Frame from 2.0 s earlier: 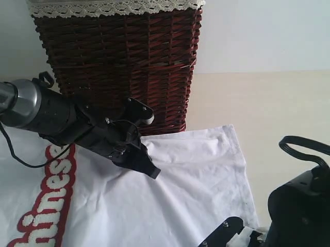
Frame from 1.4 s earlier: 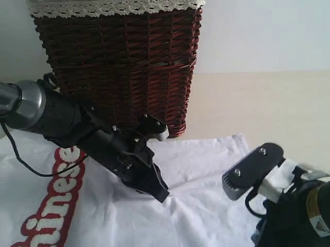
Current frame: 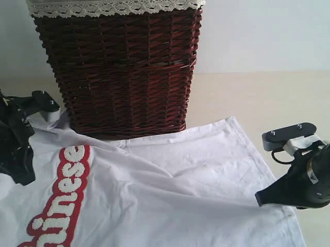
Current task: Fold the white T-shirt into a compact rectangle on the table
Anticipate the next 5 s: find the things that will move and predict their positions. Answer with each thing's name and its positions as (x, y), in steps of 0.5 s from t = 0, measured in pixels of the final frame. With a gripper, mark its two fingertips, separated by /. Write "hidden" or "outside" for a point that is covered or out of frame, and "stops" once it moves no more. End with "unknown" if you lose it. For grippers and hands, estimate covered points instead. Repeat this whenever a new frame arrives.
robot's left gripper: (29, 175)/(32, 180) outside outside outside outside outside outside outside outside outside outside
robot's right gripper: (288, 200)/(288, 200) (282, 181)/(283, 181) (282, 180)/(282, 180) (278, 181)/(278, 181) (276, 182)/(277, 182) (276, 181)/(276, 181) (276, 181)/(276, 181) (276, 181)/(276, 181) (276, 181)/(276, 181) (276, 182)/(276, 182) (277, 185)/(277, 184)

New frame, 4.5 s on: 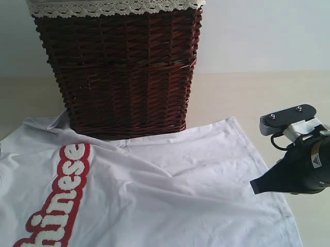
robot's right gripper: (276, 182)/(276, 182) (277, 185)/(277, 184) (277, 185)/(277, 185) (277, 185)/(277, 185) (274, 182)/(274, 182) (247, 177)/(268, 168) (289, 217)/(285, 171) (286, 212)/(275, 163) (286, 216)/(277, 168) (287, 212)/(270, 168) (285, 220)/(268, 178)

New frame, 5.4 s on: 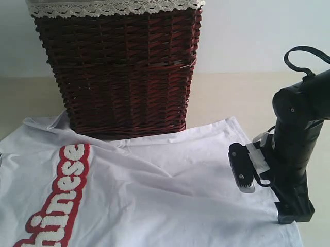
robot's right gripper: (284, 222)/(267, 181) (284, 223)/(268, 181) (284, 223)/(268, 181) (282, 221)/(266, 179) (275, 205)/(270, 193) (272, 199)/(271, 195) stops

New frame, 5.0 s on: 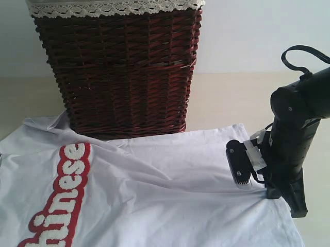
white T-shirt with red lettering: (144, 189) (144, 189) (144, 189) (144, 189) (145, 189) (143, 128) (146, 86) (145, 121) (143, 172) (137, 192) (125, 170)
robot's right gripper: (272, 199)/(271, 195) (272, 199)/(271, 195) (272, 199)/(271, 195) (272, 199)/(271, 195) (287, 171)/(286, 167) outside outside outside outside (264, 135)/(266, 131) (259, 94)/(278, 78)

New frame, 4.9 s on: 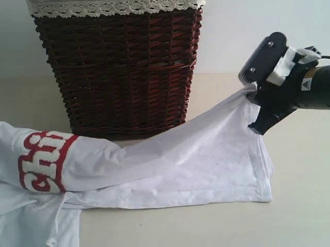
white T-shirt with red lettering: (126, 170) (119, 171) (119, 171) (117, 174) (115, 181) (118, 186) (125, 190) (135, 196) (145, 200) (150, 201) (151, 200)
robot's left gripper: outside outside (29, 236)/(29, 236) outside outside outside (62, 188)/(62, 188) (56, 187)/(57, 187) (39, 224)/(42, 229) (76, 154)/(77, 155) (61, 175)/(62, 176)
robot's right gripper: (249, 101)/(260, 85) (275, 106)/(276, 106) (255, 139)/(255, 139) (254, 138)/(255, 138) (251, 143)/(251, 143) (242, 160)/(242, 160) (255, 180)/(256, 180) (280, 212)/(280, 212) outside (262, 166)/(262, 166) (245, 171)/(245, 171)

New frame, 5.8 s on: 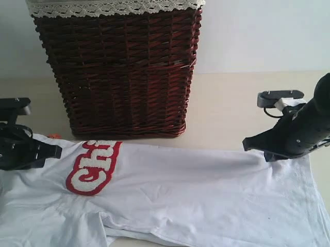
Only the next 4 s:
white T-shirt with red lettering: (152, 197) (153, 198) (155, 200) (158, 205) (160, 207) stops
robot's left gripper: (41, 163)/(42, 163) (89, 155)/(90, 155) (94, 166)/(95, 166) (76, 191)/(77, 192) (64, 235)/(72, 246) outside outside outside (92, 205)/(91, 210)
robot's right gripper: (266, 158)/(266, 158) (215, 147)/(215, 147) (207, 168)/(207, 168) (204, 145)/(204, 145) (207, 85)/(210, 84) (220, 77)/(224, 76) (221, 80)/(224, 78) (221, 81)/(224, 79) (221, 83)/(225, 81)

